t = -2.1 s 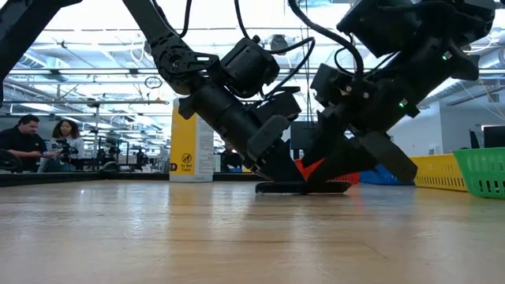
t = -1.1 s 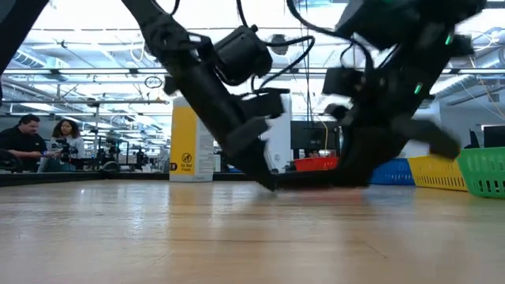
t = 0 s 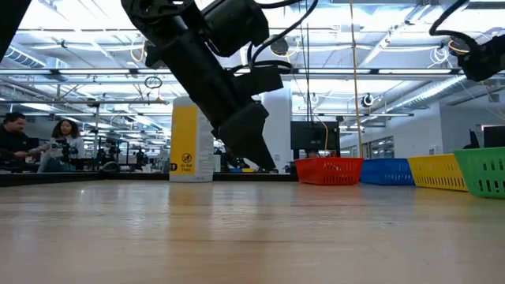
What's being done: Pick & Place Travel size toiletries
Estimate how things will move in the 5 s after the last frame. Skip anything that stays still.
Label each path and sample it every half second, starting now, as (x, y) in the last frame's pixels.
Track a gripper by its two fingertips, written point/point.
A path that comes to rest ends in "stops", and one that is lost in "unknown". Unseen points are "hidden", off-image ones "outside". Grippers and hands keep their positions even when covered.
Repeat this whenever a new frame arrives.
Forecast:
robot's left gripper: (274, 167)/(274, 167) (280, 148)/(280, 148) (281, 85)/(282, 84) (220, 68)/(220, 68) (165, 62)/(165, 62) (151, 61)/(151, 61) (137, 54)/(137, 52) (117, 66)/(116, 65) (119, 58)/(118, 58) (121, 54)/(119, 52) (120, 53)/(119, 52)
robot's right gripper: outside (436, 86)/(432, 101) (415, 81)/(414, 82) (426, 68)/(425, 69) (425, 79)/(425, 79) stops

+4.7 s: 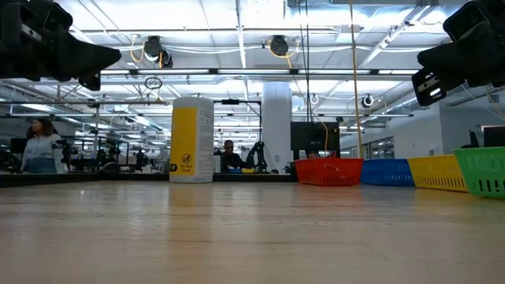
robot's right gripper: (425, 81)/(425, 81) (420, 78)/(420, 79) (399, 92)/(399, 93) (392, 98)/(392, 98) stops

